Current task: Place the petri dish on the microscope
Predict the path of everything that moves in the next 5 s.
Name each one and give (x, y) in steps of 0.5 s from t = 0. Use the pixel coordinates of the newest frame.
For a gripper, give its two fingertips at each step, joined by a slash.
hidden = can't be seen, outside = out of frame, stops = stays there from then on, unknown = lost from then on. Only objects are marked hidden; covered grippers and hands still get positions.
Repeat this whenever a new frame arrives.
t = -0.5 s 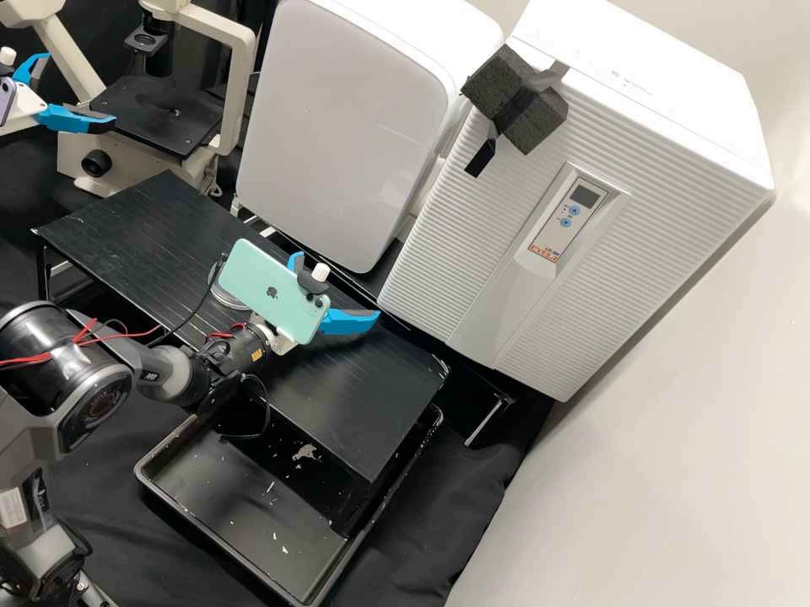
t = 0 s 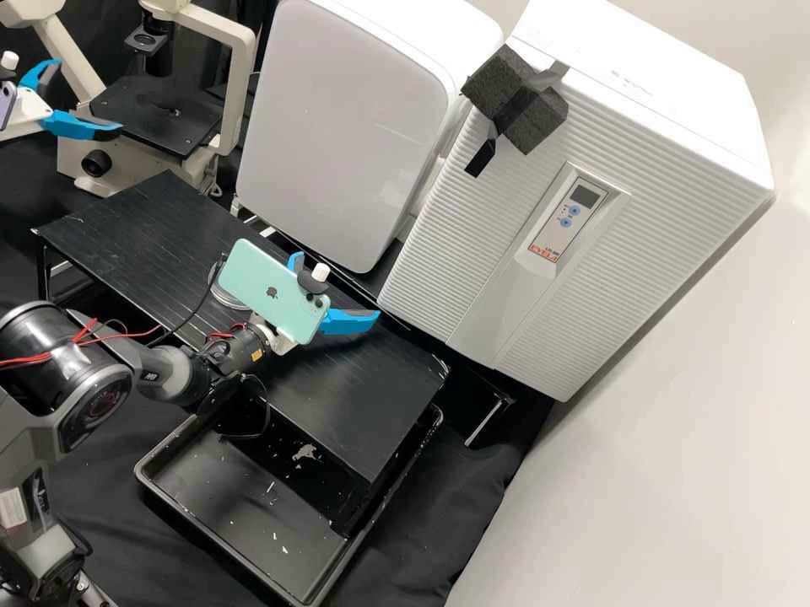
left gripper: (59, 62)/(121, 126) (122, 124)/(151, 192) (185, 186)/(180, 257) (232, 229)/(206, 302) (251, 241)/(225, 315) (258, 248)/(233, 319) (257, 248)/(233, 320) (256, 245)/(233, 319) (258, 245)/(235, 319) (261, 247)/(238, 320) (259, 255)/(241, 318)

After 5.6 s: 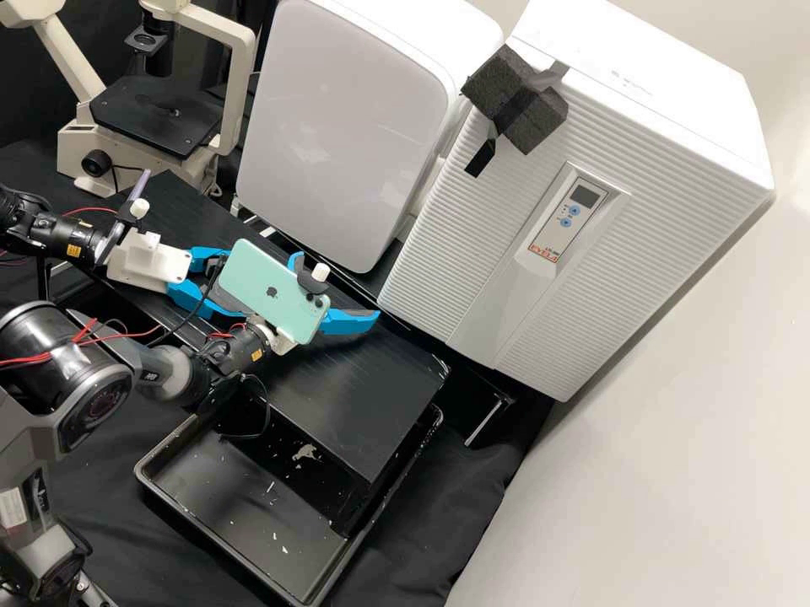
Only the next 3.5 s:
clear petri dish: (238, 287) (220, 253) (184, 195) (158, 136) (154, 117) (155, 107) stops
left gripper: (257, 266)/(244, 315) (233, 231)/(228, 278) (185, 168)/(197, 209) (151, 109)/(176, 146) (143, 91)/(175, 128) (142, 83)/(179, 121) (139, 77)/(181, 116) (131, 76)/(178, 120)

